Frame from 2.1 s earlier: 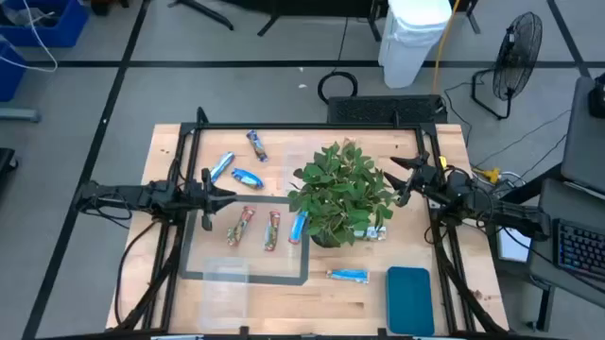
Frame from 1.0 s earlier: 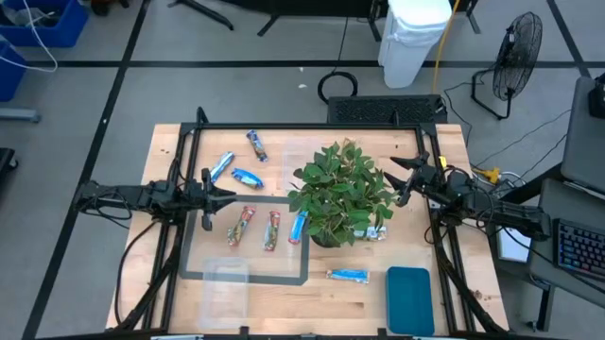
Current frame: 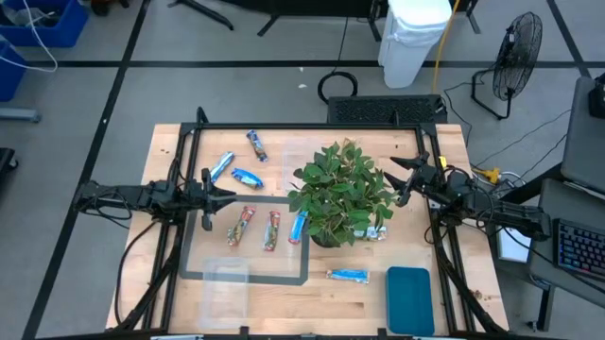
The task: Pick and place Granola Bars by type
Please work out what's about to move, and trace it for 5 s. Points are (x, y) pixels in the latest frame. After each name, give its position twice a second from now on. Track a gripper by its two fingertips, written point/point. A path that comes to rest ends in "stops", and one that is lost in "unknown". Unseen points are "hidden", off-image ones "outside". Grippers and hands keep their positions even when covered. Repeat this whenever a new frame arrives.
robot's right gripper: (383, 173)/(390, 160) (383, 173)/(390, 160) (383, 173)/(390, 160) (383, 173)/(390, 160) (383, 173)/(390, 160) (384, 173)/(389, 161) (385, 172)/(388, 163) (391, 162)/(396, 154) (387, 165)/(393, 156) (375, 154)/(383, 149) (351, 142)/(360, 139)

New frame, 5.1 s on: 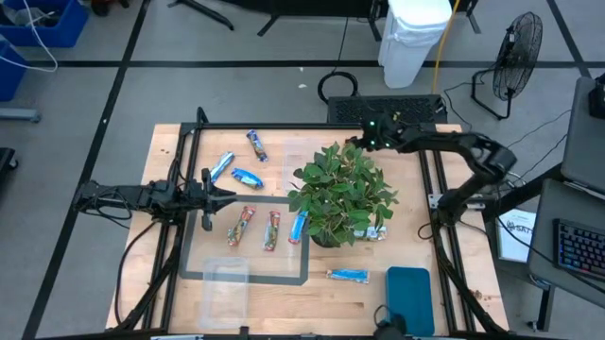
tan and blue granola bar: (349, 153) hidden hidden hidden hidden hidden hidden hidden (383, 175) (403, 220) (406, 270)
green potted plant: (342, 195) (342, 195) (342, 195) (342, 195) (342, 195) (342, 195) (342, 195) (342, 195) (342, 195) (342, 196) (345, 207)
robot's right gripper: (347, 142)/(356, 139) (346, 142)/(356, 140) (344, 136)/(354, 132) (345, 138)/(355, 134) (344, 146)/(354, 142) (348, 148)/(355, 145) (350, 147)/(350, 147) (353, 146)/(353, 146) (384, 155)/(384, 155) (408, 202)/(408, 202) (408, 255)/(408, 255)

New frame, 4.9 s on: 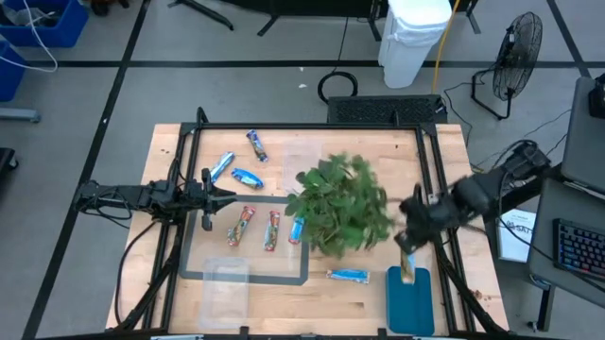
tan and blue granola bar: (407, 264) (402, 290) (408, 273) (412, 269) (410, 285) (408, 305) (407, 302) (398, 297) stops
green potted plant: (341, 204) (359, 218) stops
robot's right gripper: (409, 243)/(409, 243) (407, 271)/(407, 271) (414, 268)/(414, 268) (418, 236)/(418, 236) (417, 261)/(417, 261) (415, 296)/(415, 296) (413, 293)/(413, 293) (407, 297)/(410, 295) (407, 269)/(410, 267) (404, 189)/(405, 189) (392, 171)/(392, 171)

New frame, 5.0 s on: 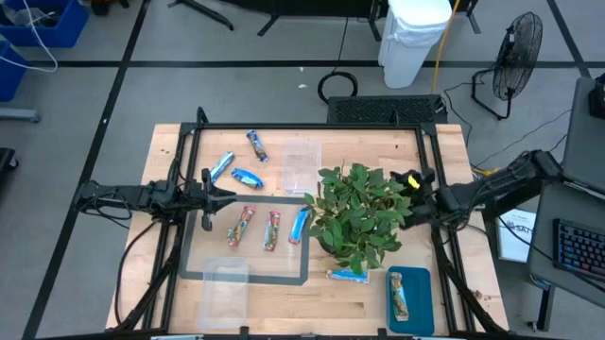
tan and white granola bar: hidden hidden hidden hidden hidden hidden hidden hidden hidden (388, 189) (392, 214)
robot's right gripper: (392, 171)/(392, 171) (370, 165)/(370, 165) (368, 182)/(371, 175) (370, 191)/(374, 183) (370, 191)/(374, 185) (376, 190)/(376, 190) (380, 188)/(380, 188) (381, 187)/(381, 187) (386, 182)/(386, 182) (409, 170)/(409, 170) (416, 208)/(416, 208)

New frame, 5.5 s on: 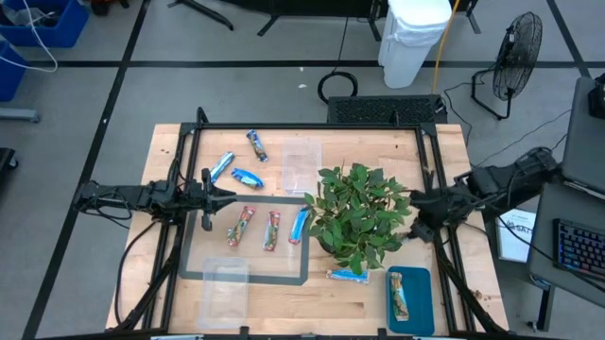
tan and white granola bar: (397, 238) (397, 273) (399, 292) (402, 296) (405, 287) (408, 282) (405, 280) (401, 280) (400, 286) (408, 296) (408, 295)
robot's right gripper: (411, 236)/(411, 236) (412, 264)/(412, 264) (424, 305)/(424, 305) (425, 294)/(425, 294) (427, 282)/(427, 282) (433, 278)/(433, 278) (426, 273)/(426, 273) (414, 272)/(414, 272) (406, 282)/(406, 282) (426, 291)/(426, 291) (431, 276)/(431, 276)

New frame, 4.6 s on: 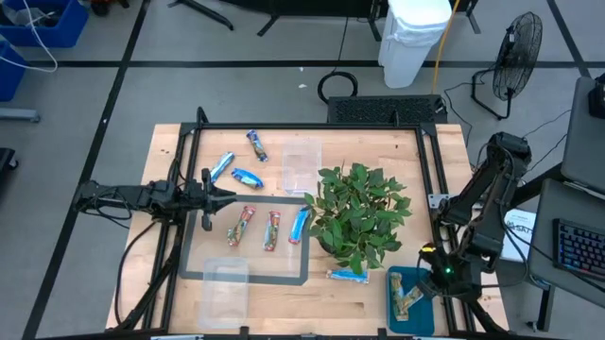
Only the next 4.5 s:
tan and white granola bar: (410, 298) (407, 294) (404, 289) stops
robot's right gripper: (429, 290)/(429, 290) (432, 275)/(432, 275) (423, 279)/(423, 279) (422, 280)/(422, 279) (420, 279)/(421, 279) (419, 280)/(422, 278) (414, 278)/(418, 274) (409, 275)/(416, 270) (414, 278)/(423, 274) (419, 269)/(426, 264)

